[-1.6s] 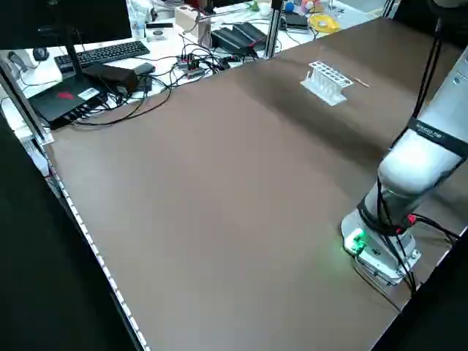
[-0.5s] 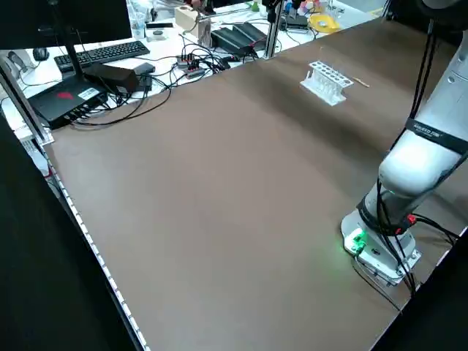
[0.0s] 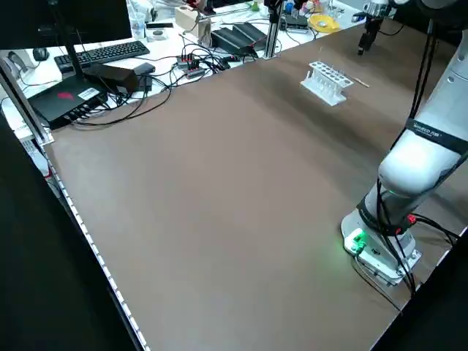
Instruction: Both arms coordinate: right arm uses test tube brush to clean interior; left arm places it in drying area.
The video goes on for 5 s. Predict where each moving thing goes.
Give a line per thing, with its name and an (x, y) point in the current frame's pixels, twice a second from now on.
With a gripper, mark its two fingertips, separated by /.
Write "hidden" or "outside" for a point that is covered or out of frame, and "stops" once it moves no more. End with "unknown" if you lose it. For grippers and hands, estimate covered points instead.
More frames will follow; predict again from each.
test tube brush: (353, 78) (353, 78) (353, 78) (353, 78) (353, 78) (355, 78) (356, 76) (360, 68) (352, 59) (342, 51) (338, 42)
right gripper: (360, 55)/(366, 50) (353, 67)/(359, 62) (346, 77)/(353, 72) (345, 76)/(349, 72) (344, 76)/(347, 73) (345, 76)/(347, 74) (346, 75)/(347, 74) (349, 67)/(351, 66) (345, 58)/(347, 56) (338, 47)/(341, 47) (337, 36)/(339, 36)

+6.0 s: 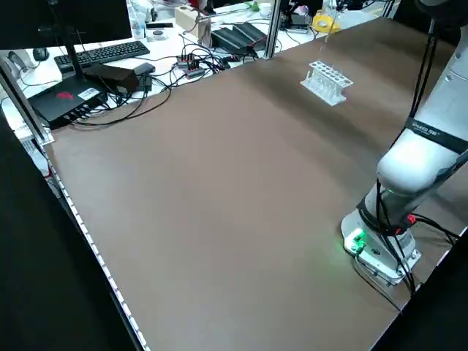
test tube brush: (333, 24) (332, 26) (331, 27) (330, 29) (330, 30) (328, 34) (327, 38) (326, 41) (324, 44) (326, 41) (328, 36)
right gripper: (336, 12)/(339, 13) (335, 14)/(337, 15) (334, 16)/(336, 16) (333, 17)/(335, 18) (333, 19)/(335, 19) (331, 23)/(333, 24) (330, 27)/(332, 27) (328, 29)/(331, 30) (327, 32)/(329, 33) (329, 29)/(331, 30) (331, 23)/(334, 24)

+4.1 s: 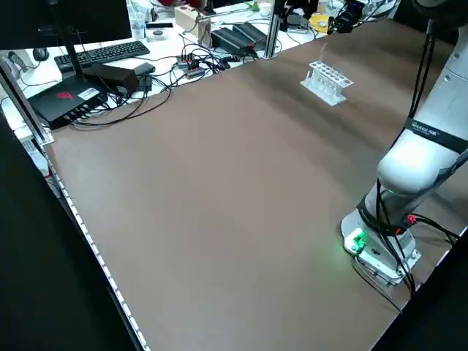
test tube brush: (324, 45) (326, 39) (328, 34) hidden hidden hidden hidden hidden hidden hidden hidden
left gripper: outside outside outside outside outside (291, 18)/(299, 23) (297, 29)/(304, 34) (302, 40)/(309, 44) (310, 47)/(317, 52) (313, 50)/(319, 53) (315, 51)/(320, 54)
right gripper: (327, 33)/(329, 34) (329, 27)/(332, 28) (332, 22)/(334, 23) outside outside outside outside (348, 24)/(351, 24) (353, 32)/(355, 32) (353, 40)/(355, 39) (352, 48)/(354, 46)

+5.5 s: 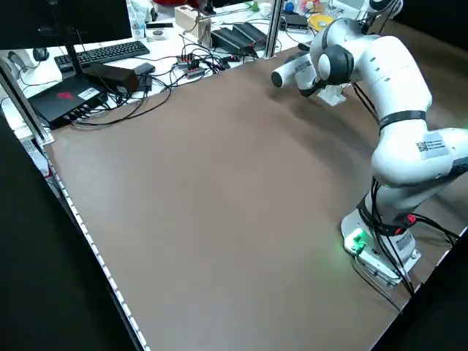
left gripper: (317, 53)/(322, 55) (318, 53)/(321, 55) (318, 53)/(321, 54) (319, 50)/(321, 51) (317, 36)/(320, 37) (320, 20)/(322, 22) (319, 10)/(321, 12) (314, 10)/(316, 12) (309, 13)/(311, 15) (305, 21)/(307, 23) (301, 32)/(304, 33)
right gripper: (352, 56)/(354, 54) (350, 60)/(352, 58) (348, 64)/(351, 62) (348, 64)/(352, 61) (355, 42)/(361, 39) outside outside outside outside outside outside

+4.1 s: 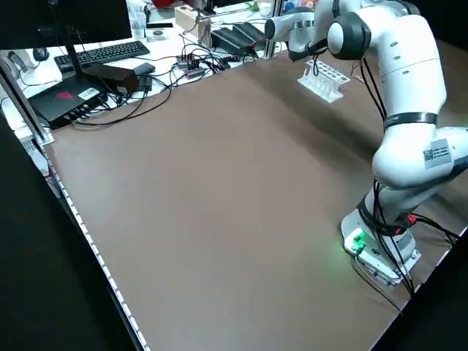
left gripper: (308, 14)/(310, 15) (304, 24)/(306, 26) (300, 34)/(303, 36) (297, 44)/(299, 45) (299, 46)/(301, 47) (302, 47)/(304, 49) (305, 49)/(307, 51) (307, 50)/(309, 52) (308, 50)/(310, 52) (307, 51)/(310, 53) (306, 52)/(311, 56)

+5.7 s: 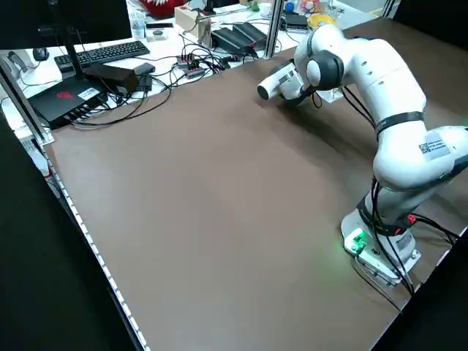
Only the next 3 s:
left gripper: (304, 54)/(312, 59) (300, 50)/(307, 55) (295, 46)/(303, 51) (285, 37)/(292, 42) (263, 18)/(271, 23) outside outside

